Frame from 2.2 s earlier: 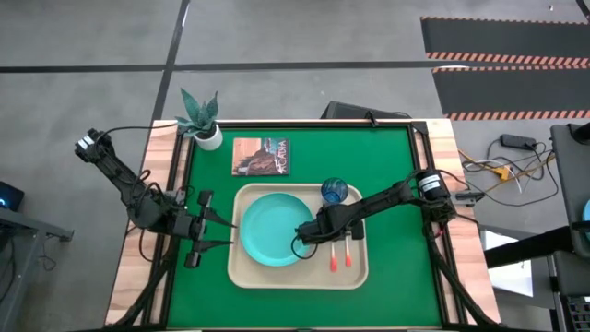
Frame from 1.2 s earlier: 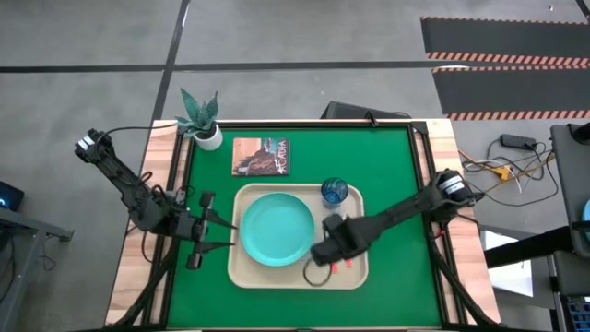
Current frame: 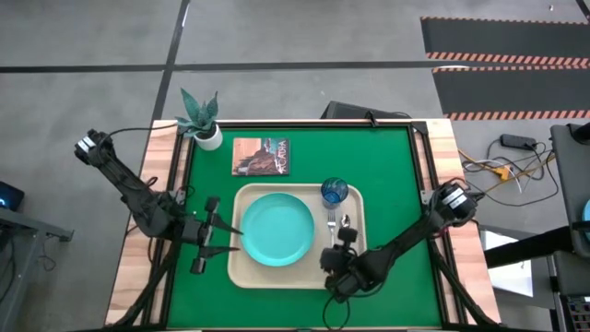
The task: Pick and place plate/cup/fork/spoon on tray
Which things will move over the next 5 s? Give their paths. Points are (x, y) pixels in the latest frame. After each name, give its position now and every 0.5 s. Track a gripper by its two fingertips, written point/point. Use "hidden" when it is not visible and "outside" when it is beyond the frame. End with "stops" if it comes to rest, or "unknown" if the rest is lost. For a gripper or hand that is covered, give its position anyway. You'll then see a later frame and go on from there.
robot's left gripper: (240, 234)/(236, 248) (249, 243)/(246, 257) (253, 247)/(250, 261) stops
robot's right gripper: (326, 251)/(326, 251) (324, 243)/(324, 243) (323, 225)/(323, 225) (326, 206)/(326, 206) (329, 200)/(329, 200) (329, 204)/(329, 204) (326, 241)/(326, 241) (333, 242)/(333, 242) (332, 242)/(332, 242) stops

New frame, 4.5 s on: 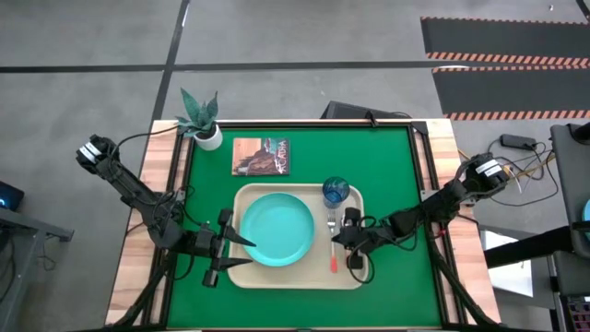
robot's right gripper: (331, 241)/(331, 241) (328, 241)/(328, 241) (328, 241)/(328, 241) (331, 242)/(331, 242) (333, 239)/(333, 239) (332, 238)/(332, 238) (346, 231)/(346, 231) (345, 227)/(345, 227) (345, 229)/(345, 229) (345, 232)/(345, 232) (342, 236)/(342, 236)

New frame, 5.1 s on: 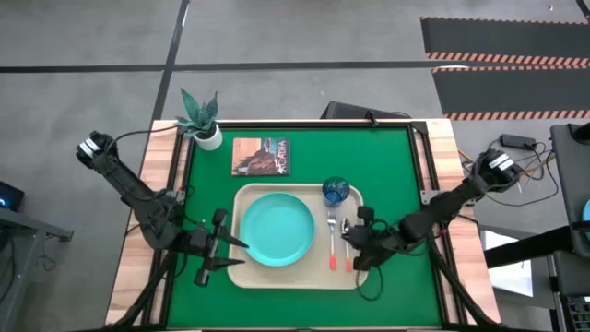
robot's left gripper: (247, 249)/(243, 262) (245, 214)/(244, 223) (242, 187)/(242, 187) (224, 187)/(224, 187) (228, 190)/(228, 190) (232, 194)/(232, 195) stops
robot's right gripper: (342, 237)/(342, 237) (333, 230)/(333, 230) (340, 201)/(340, 201) (355, 199)/(355, 199) (369, 196)/(369, 196) (376, 193)/(376, 193) (373, 185)/(373, 185) stops

